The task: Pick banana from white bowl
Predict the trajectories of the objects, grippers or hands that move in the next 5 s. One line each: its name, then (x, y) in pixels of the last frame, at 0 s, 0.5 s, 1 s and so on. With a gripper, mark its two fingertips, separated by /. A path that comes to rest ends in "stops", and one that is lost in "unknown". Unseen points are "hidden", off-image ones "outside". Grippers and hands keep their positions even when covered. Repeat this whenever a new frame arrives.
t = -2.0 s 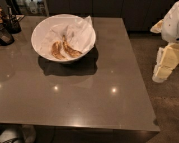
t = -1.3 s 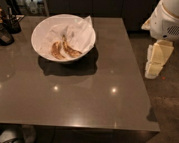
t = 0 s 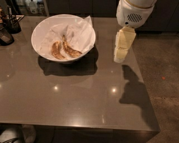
robot gripper with yellow fingers: (119, 61)/(120, 19) (103, 55)/(106, 16) (94, 51)/(98, 15) (88, 49)/(92, 14) (82, 47)/(86, 13) (78, 46)/(81, 14) (73, 47)/(78, 18) (69, 49)/(75, 22) (66, 51)/(72, 25) (66, 51)/(73, 27) (65, 53)/(73, 30)

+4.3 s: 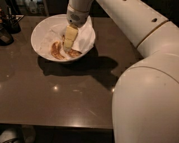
long brown-spotted banana with stem: (70, 49) (70, 49) (70, 49) (70, 49) (70, 49) (70, 49) (70, 49) (70, 49) (70, 49) (70, 49) (72, 45)
robot gripper with yellow fingers: (67, 51)/(73, 25) (65, 52)/(73, 29) (65, 54)/(73, 32) (66, 53)/(74, 39) (66, 53)/(74, 42) (66, 53)/(74, 44) (65, 53)/(73, 45) (66, 55)/(73, 46) (67, 56)/(74, 47) (68, 55)/(73, 48) (70, 51)/(74, 44)

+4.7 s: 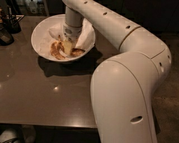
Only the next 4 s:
long brown-spotted banana with stem: (70, 49) (73, 43) (72, 42) (71, 41) (70, 40) (68, 40) (65, 44) (63, 51) (62, 58)
robot gripper with yellow fingers: (68, 54)/(72, 48) (70, 49)/(74, 42) (70, 48)/(74, 41) (69, 47)/(73, 40) (67, 47)/(71, 39) (65, 47)/(69, 39) (63, 51)/(67, 43) (60, 59)/(65, 50) (58, 67)/(63, 57)

